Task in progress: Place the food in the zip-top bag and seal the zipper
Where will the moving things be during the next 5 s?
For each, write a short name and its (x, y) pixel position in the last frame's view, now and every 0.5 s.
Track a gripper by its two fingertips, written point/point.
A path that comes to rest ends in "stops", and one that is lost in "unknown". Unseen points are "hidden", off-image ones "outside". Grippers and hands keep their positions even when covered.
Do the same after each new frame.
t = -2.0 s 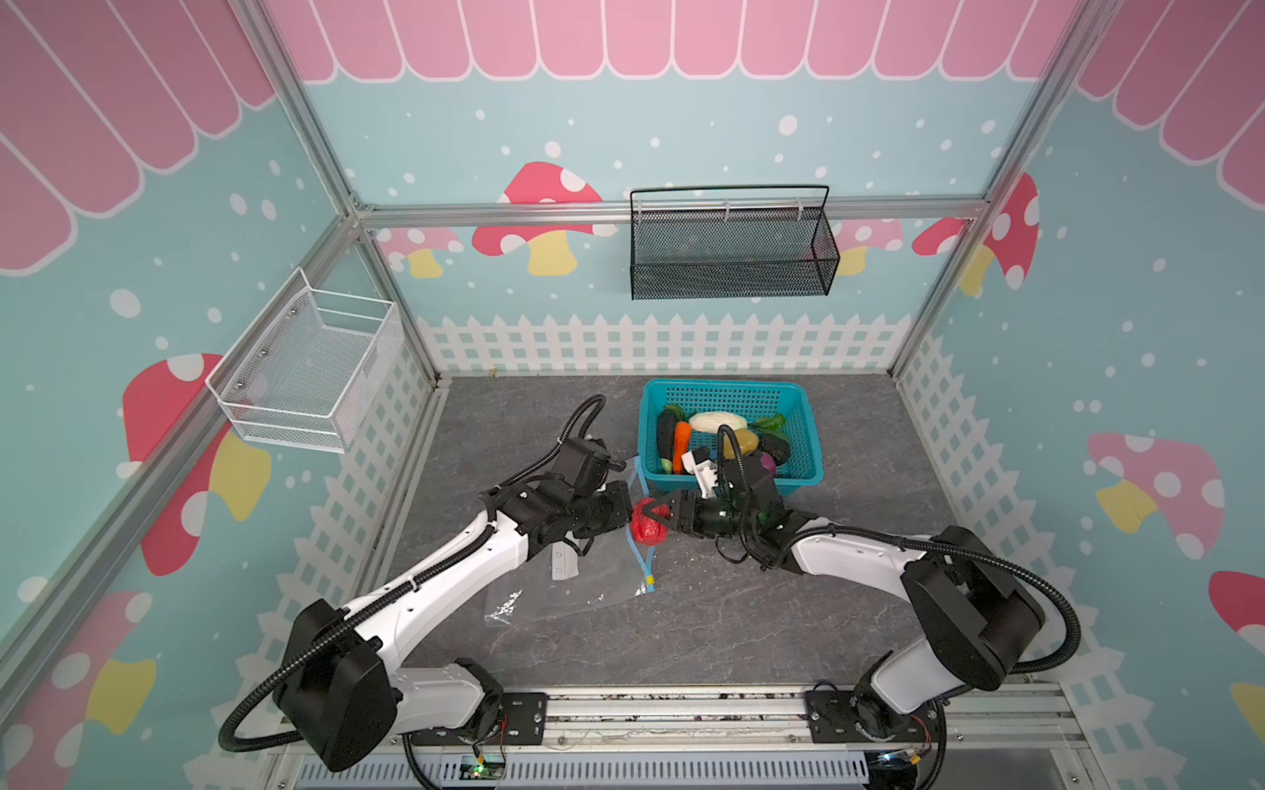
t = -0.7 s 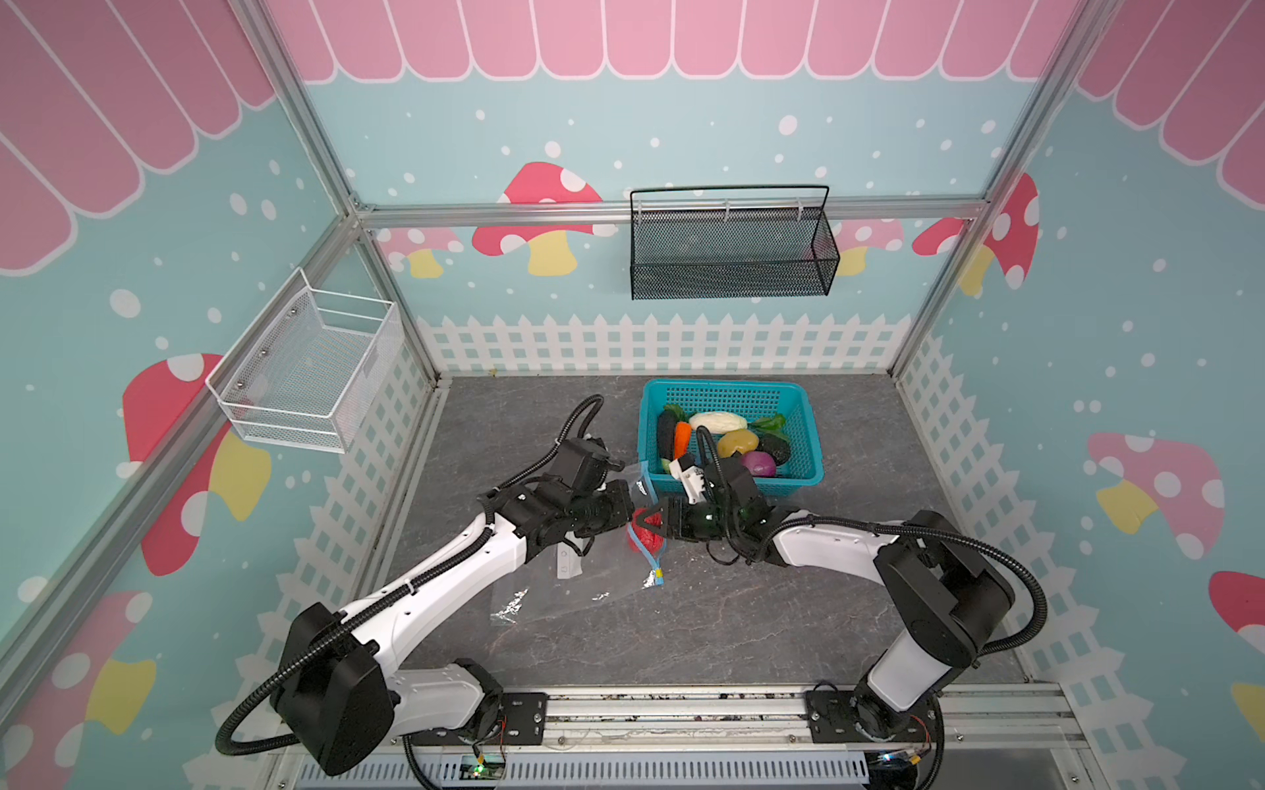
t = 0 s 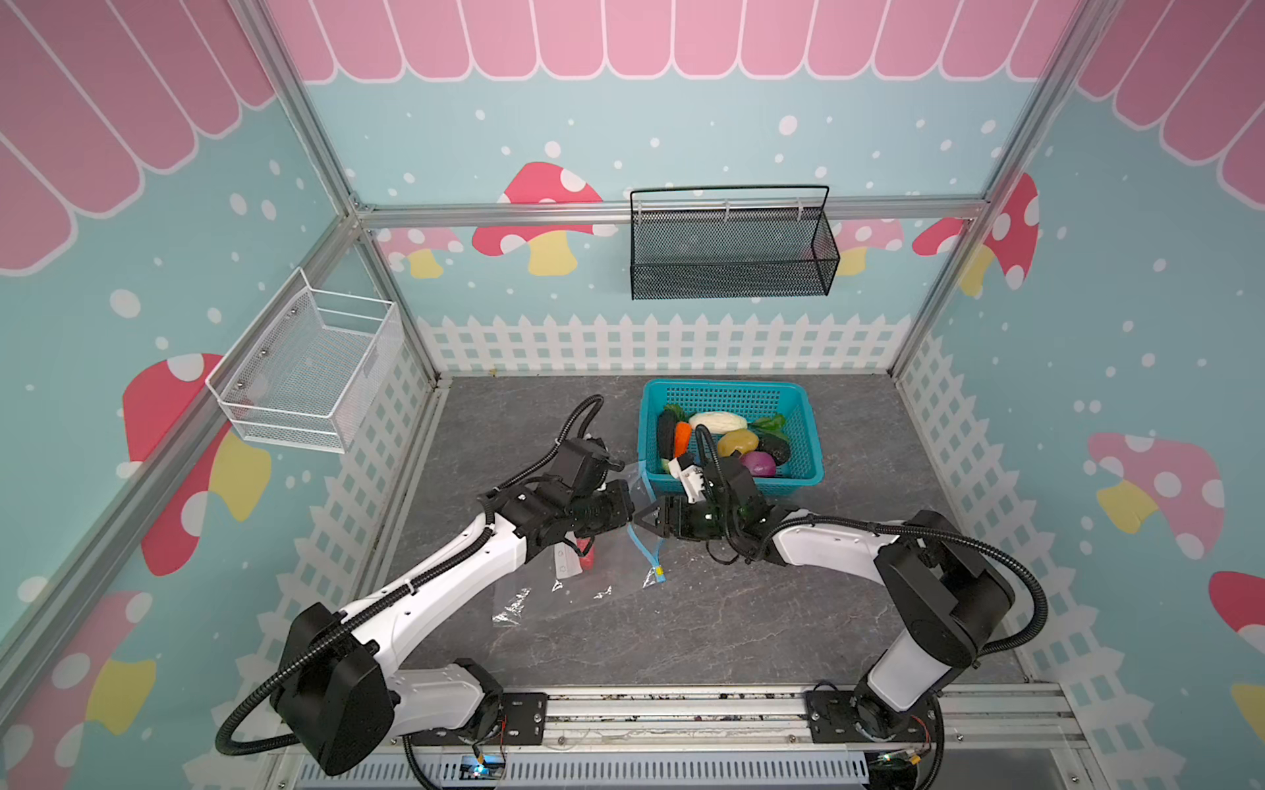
robot's right gripper: (635, 519)/(655, 523) (643, 511)/(663, 515) (696, 443)/(721, 442) (728, 433)/(756, 428) (729, 443)/(764, 438) (721, 447)/(760, 440) (718, 440)/(755, 434) (717, 444)/(756, 437) stops

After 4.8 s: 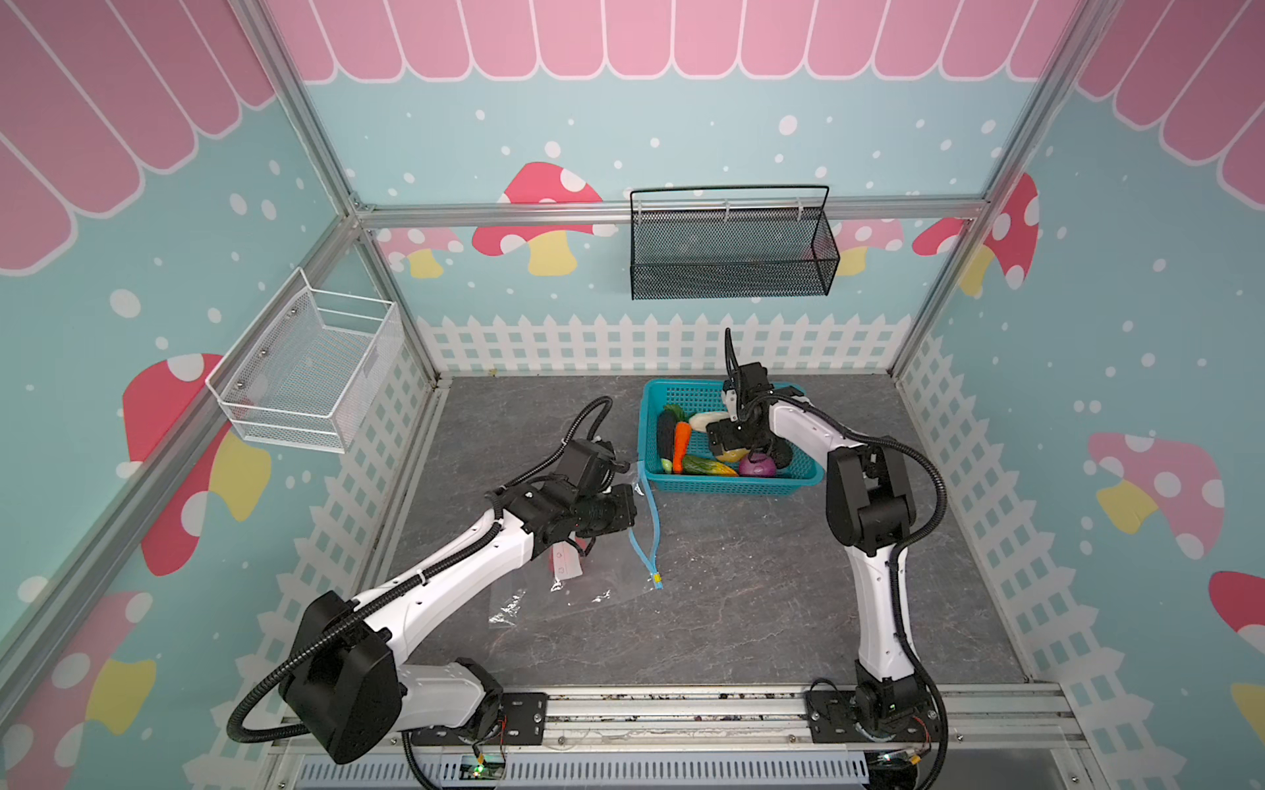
yellow toy potato: (731, 448) (729, 448) (725, 442) (727, 442) (725, 441) (723, 438) (725, 436) (734, 428) (739, 413) (736, 426) (728, 479)
robot's right gripper: (711, 447)/(750, 440) (711, 442)/(747, 436) (713, 421)/(751, 422) (718, 415)/(751, 437) (714, 432)/(740, 457) (714, 433)/(738, 452) (713, 430)/(741, 449) (717, 432)/(737, 443) (720, 413)/(741, 421) (723, 428)/(744, 433) (696, 457)/(715, 456)

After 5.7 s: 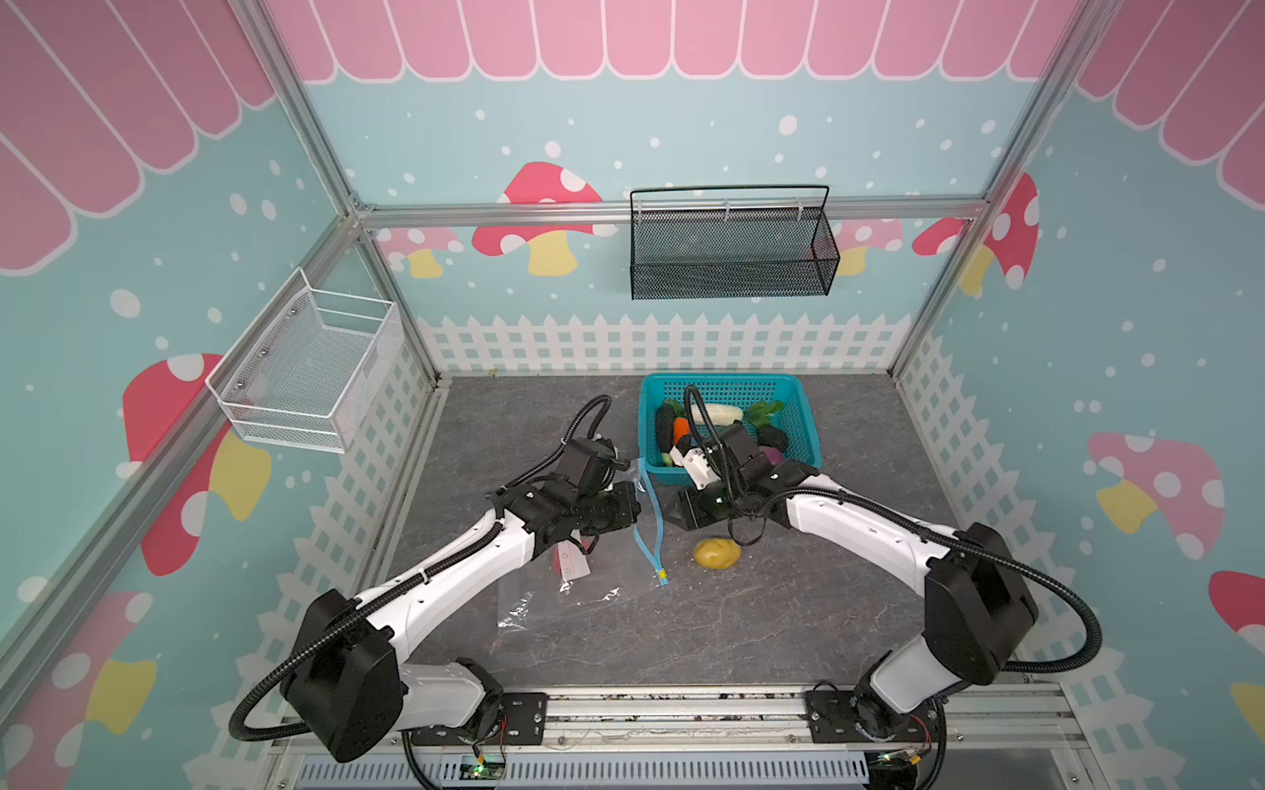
yellow toy potato: (718, 553) (710, 605) (693, 637) (685, 651) (685, 655) (693, 653) (700, 628) (702, 566) (687, 507) (676, 512) (665, 517)
robot's right gripper: (665, 516)/(682, 510) (707, 527)/(751, 511) (700, 598)/(740, 579) (679, 645)/(717, 617) (668, 653)/(713, 641) (672, 657)/(712, 646) (678, 654)/(712, 642) (689, 573)/(717, 567) (667, 512)/(690, 505) (653, 517)/(673, 511) (650, 524)/(670, 517)

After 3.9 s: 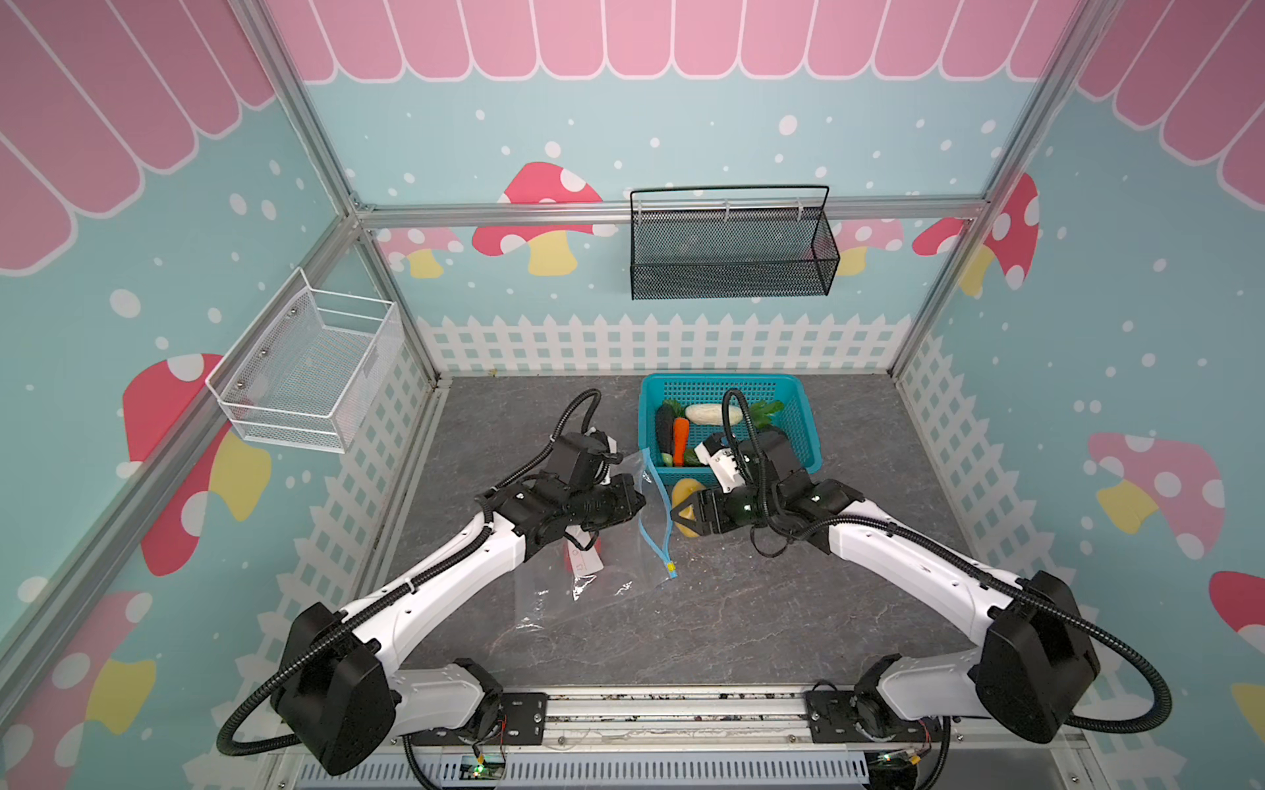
yellow toy potato: (690, 506) (678, 511) (666, 515) (662, 521) (654, 529) (632, 540) (609, 552) (587, 563) stops
robot's right gripper: (673, 514)/(697, 508) (654, 517)/(674, 511) (650, 523)/(670, 517) (649, 531)/(670, 526) (646, 532)/(672, 526) (649, 531)/(676, 523) (688, 478)/(725, 463) (692, 441)/(725, 433) (683, 435)/(705, 436) (673, 426)/(693, 429) (672, 424)/(688, 425)

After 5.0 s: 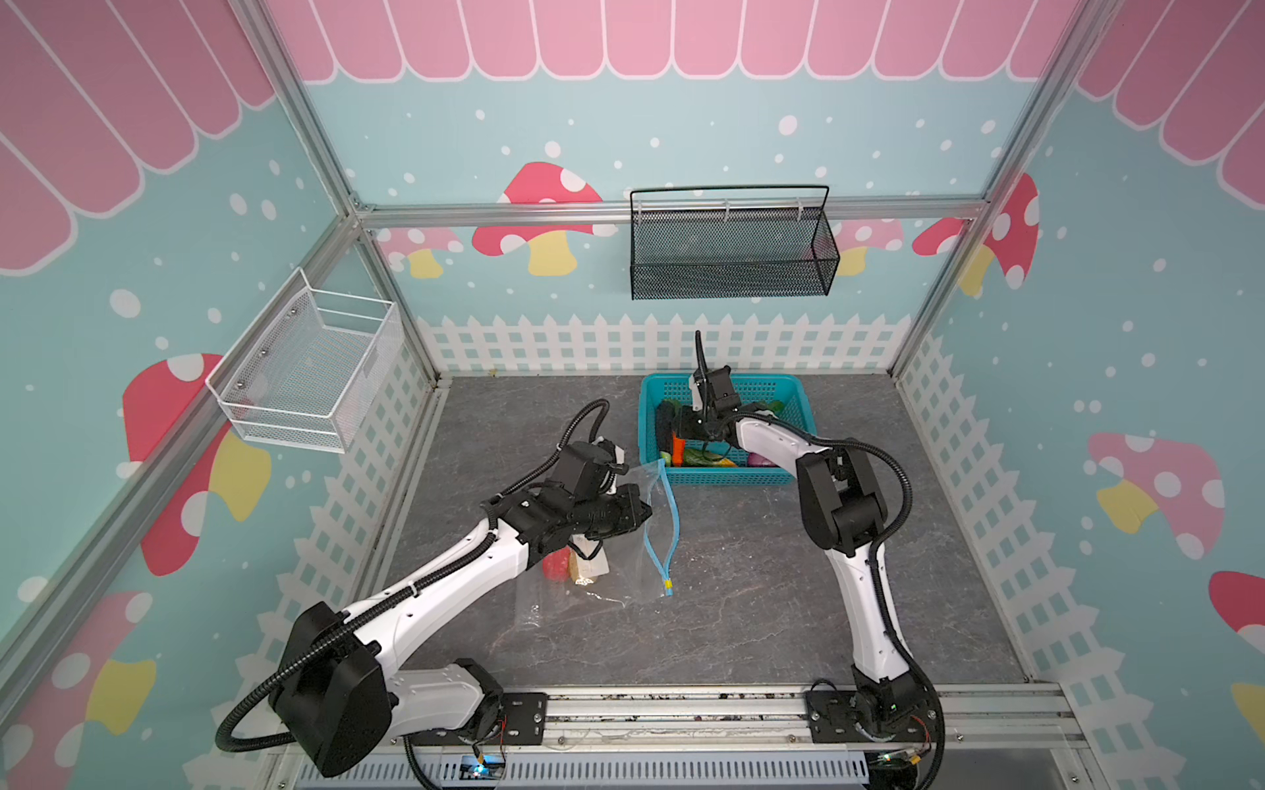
clear zip-top bag with blue zipper: (593, 551) (593, 550) (593, 549) (593, 549) (593, 548) (595, 541) (597, 535) stops
orange toy carrot: (678, 434) (681, 434) (684, 434) (685, 430) (686, 423) (680, 434) (673, 446) (667, 455) (661, 463) (659, 469) (653, 476)
robot's left gripper: (650, 512)/(650, 512) (649, 512)/(649, 512) (648, 510)/(648, 510) (648, 511)/(648, 511) (648, 510)/(648, 510) (645, 500)/(645, 500) (642, 489)/(642, 489) (643, 483)/(643, 483) stops
robot's right gripper: (672, 424)/(688, 425) (670, 422)/(687, 424) (671, 426)/(686, 428) (673, 419)/(688, 421) (675, 404)/(689, 405) (691, 413)/(702, 413) (669, 426)/(680, 427) (653, 435)/(664, 437) (651, 442)/(661, 444) (652, 450)/(662, 453) (643, 457)/(655, 460)

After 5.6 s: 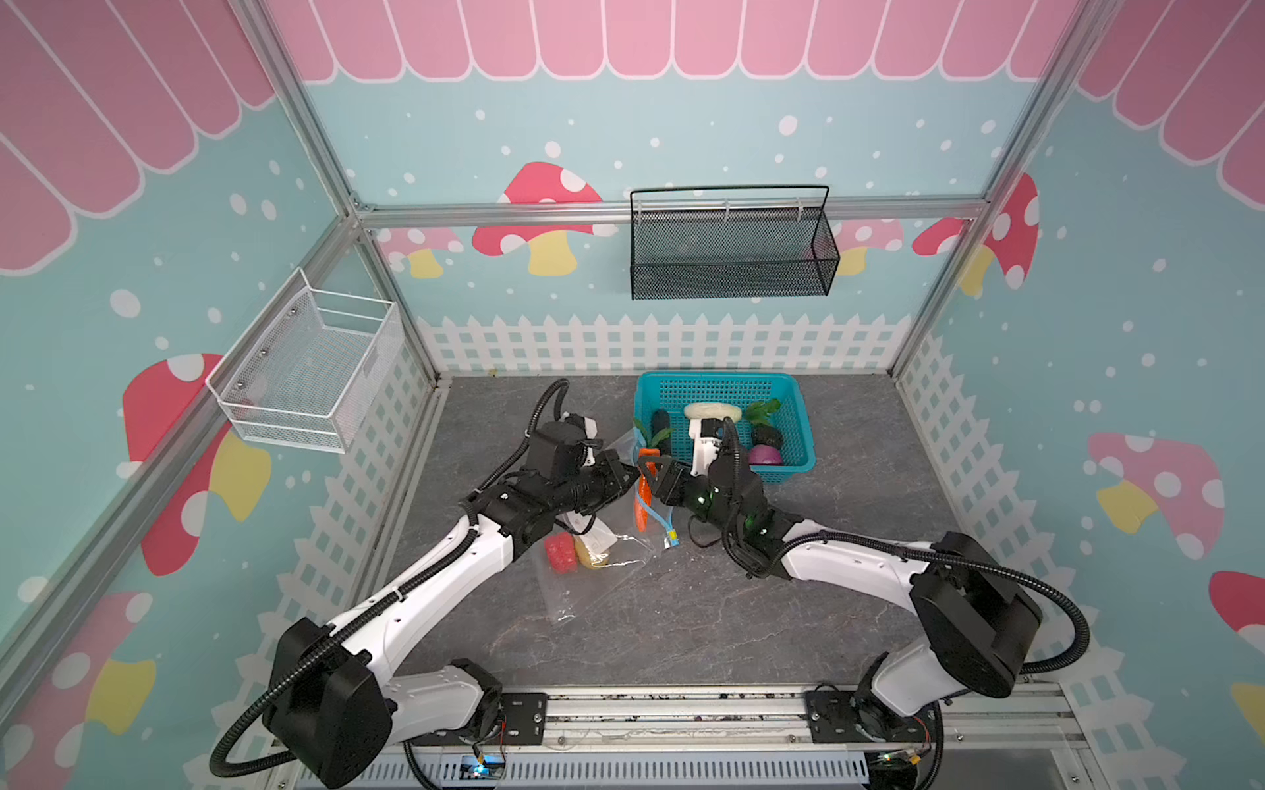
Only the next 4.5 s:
clear zip-top bag with blue zipper: (601, 525) (601, 524) (601, 523) (603, 521) (602, 521) (602, 520) (602, 513) (601, 501) (599, 490) (595, 489)
orange toy carrot: (646, 484) (643, 494) (641, 501) (642, 500) (644, 500) (643, 498) (635, 495) (622, 490) (609, 485) (596, 491)
robot's left gripper: (638, 474)/(638, 474) (638, 473)/(638, 473) (636, 470)/(636, 470) (632, 467)/(632, 467) (631, 470)/(631, 470) (630, 469)/(630, 469) (624, 461)/(624, 461) (613, 450)/(613, 450) (594, 444)/(594, 444) (579, 435)/(579, 435)
robot's right gripper: (640, 459)/(655, 463) (637, 468)/(651, 471) (647, 475)/(663, 474) (673, 492)/(689, 497) (659, 508)/(671, 514) (661, 508)/(663, 509) (651, 498)/(651, 498) (641, 483)/(642, 483) (633, 481)/(633, 481) (623, 488)/(623, 488)

